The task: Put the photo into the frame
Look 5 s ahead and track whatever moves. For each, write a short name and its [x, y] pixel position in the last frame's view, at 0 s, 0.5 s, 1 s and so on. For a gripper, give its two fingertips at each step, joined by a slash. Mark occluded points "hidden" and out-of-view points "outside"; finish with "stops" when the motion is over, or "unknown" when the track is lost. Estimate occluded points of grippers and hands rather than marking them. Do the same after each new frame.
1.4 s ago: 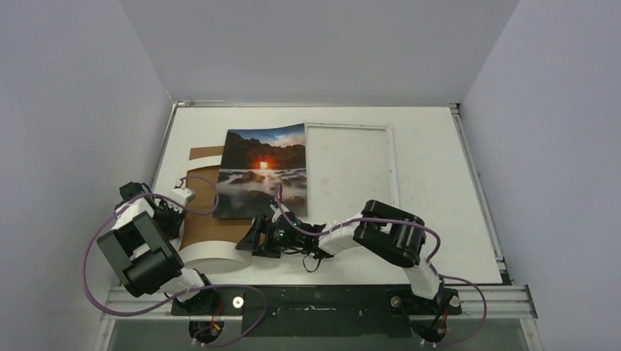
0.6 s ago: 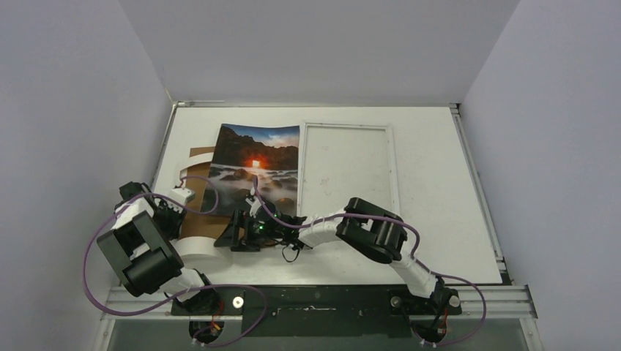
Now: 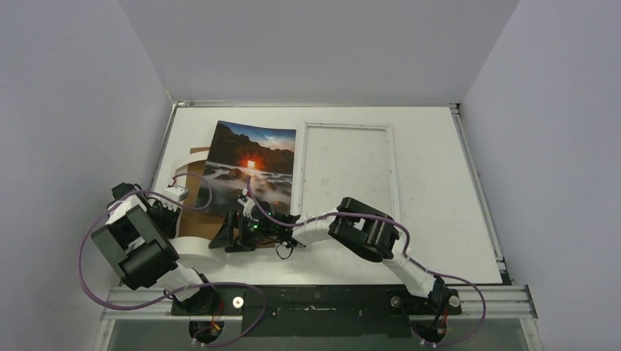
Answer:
robot's left gripper: [172, 234]/[175, 235] [172, 235]/[174, 236] [169, 234]/[175, 237] [171, 236]/[178, 239] [177, 237]/[184, 239] [176, 237]/[186, 239] [179, 236]/[188, 237] [181, 236]/[190, 236] [179, 239]/[188, 241] [176, 232]/[180, 233] [173, 230]/[175, 230]

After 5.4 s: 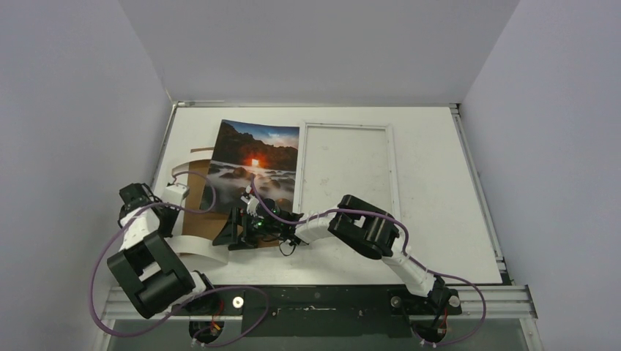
cream paper mat border: [198, 204] [197, 181] [165, 126] [142, 82] [135, 84] [139, 98] [138, 102] [169, 90] [222, 87] [229, 90] [248, 118]
robot's left gripper: [170, 230]/[172, 231] [151, 178]/[152, 178] [137, 108]/[138, 110] [98, 49]/[99, 50] [88, 54]/[89, 55] [85, 57]/[86, 58] [88, 54]/[89, 55] [97, 57]/[111, 69] [122, 76]/[153, 106] [183, 140]/[210, 168] [175, 136]/[201, 159]
robot's right gripper: [213, 243]/[228, 247] [213, 233]/[228, 236] [214, 203]/[225, 204] [230, 182]/[240, 180] [226, 154]/[226, 144] [210, 146]/[205, 137] [214, 154]/[213, 152] [237, 148]/[236, 148] [254, 106]/[255, 104] [284, 149]/[286, 147] [302, 154]/[304, 151]

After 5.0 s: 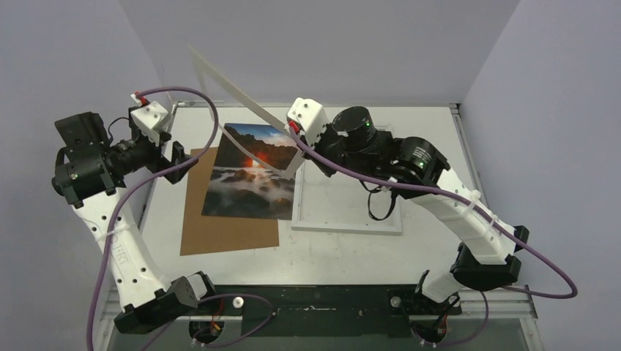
cream paper mat border: [249, 120] [242, 127] [267, 101] [266, 108] [264, 117] [272, 106] [279, 88] [271, 96] [278, 81] [278, 81] [289, 69]
robot's left gripper: [173, 135]/[199, 158] [180, 135]/[201, 160] [167, 114]/[194, 138] [182, 100]/[197, 127] [191, 97]/[202, 125] [208, 99]/[215, 127] [203, 87]/[212, 115] [210, 78]/[216, 104] [209, 83]/[215, 108] [197, 57]/[210, 80] [209, 74]/[221, 92]
robot's right gripper: [305, 152]/[306, 149] [319, 144]/[321, 141] [341, 135]/[344, 132] [340, 138]/[342, 135] [336, 140]/[338, 137] [344, 122]/[346, 119] [340, 112]/[342, 109] [339, 115]/[340, 112] [346, 103]/[348, 100] [345, 103]/[346, 100] [355, 93]/[357, 90]

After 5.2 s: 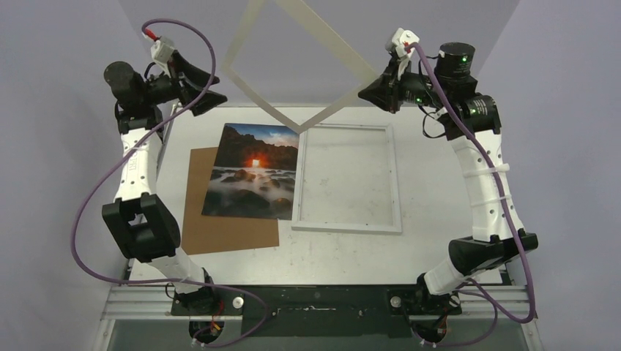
cream paper mat border: [297, 60] [295, 64] [290, 77] [282, 90] [279, 86] [277, 77] [279, 71] [295, 82] [311, 94] [324, 107] [300, 110]
robot's left gripper: [218, 79]/[226, 97] [213, 62]/[233, 82] [214, 71]/[230, 90] [224, 80]/[233, 98] [230, 98]/[230, 99] [229, 81]/[229, 83] [230, 85]/[230, 87] [229, 85]/[230, 87] [215, 72]/[240, 92] [232, 155]/[255, 166] [229, 158]/[252, 170]
robot's right gripper: [358, 93]/[359, 91] [356, 96]/[357, 94] [350, 108]/[351, 105] [348, 108]/[349, 105] [343, 94]/[349, 87] [340, 103]/[352, 91] [339, 89]/[338, 71] [334, 93]/[332, 91] [339, 93]/[339, 92] [339, 121]/[340, 121] [319, 113]/[320, 113]

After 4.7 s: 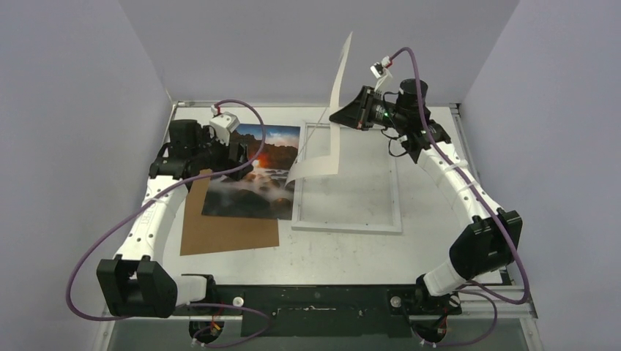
cream paper mat border: [320, 118] [297, 117] [322, 162] [330, 166] [337, 170] [342, 175] [343, 175] [346, 171] stops
robot's left gripper: [230, 154]/[253, 167] [227, 158]/[251, 170] [225, 158]/[249, 172] [225, 159]/[248, 174] [225, 162]/[248, 177] [227, 164]/[249, 180] stops
robot's right gripper: [330, 118]/[331, 118] [325, 128]/[326, 128] [343, 163]/[344, 163] [358, 163]/[360, 164] [371, 173]/[373, 173] [378, 178]/[380, 178] [383, 182]/[385, 183] [386, 180]/[388, 181] [384, 174]/[385, 174] stops

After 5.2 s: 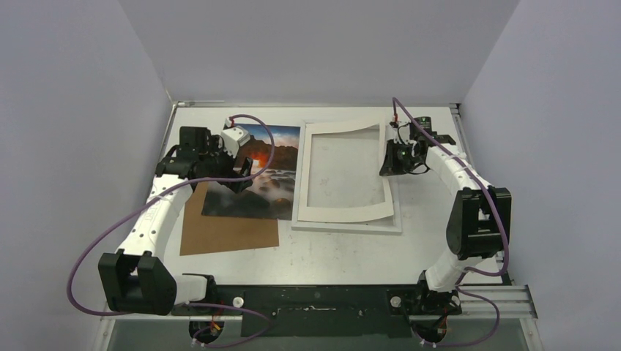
robot's left gripper: [231, 167]/[252, 182] [231, 167]/[252, 183] [231, 168]/[252, 183] [231, 168]/[253, 183] [232, 167]/[254, 183] [235, 168]/[255, 184] [260, 177]/[278, 195] stops
robot's right gripper: [380, 174]/[382, 174] [381, 166]/[383, 166] [372, 173]/[375, 173] [369, 173]/[388, 172] [372, 175]/[396, 173] [382, 154]/[391, 154] [374, 134]/[376, 134] stops

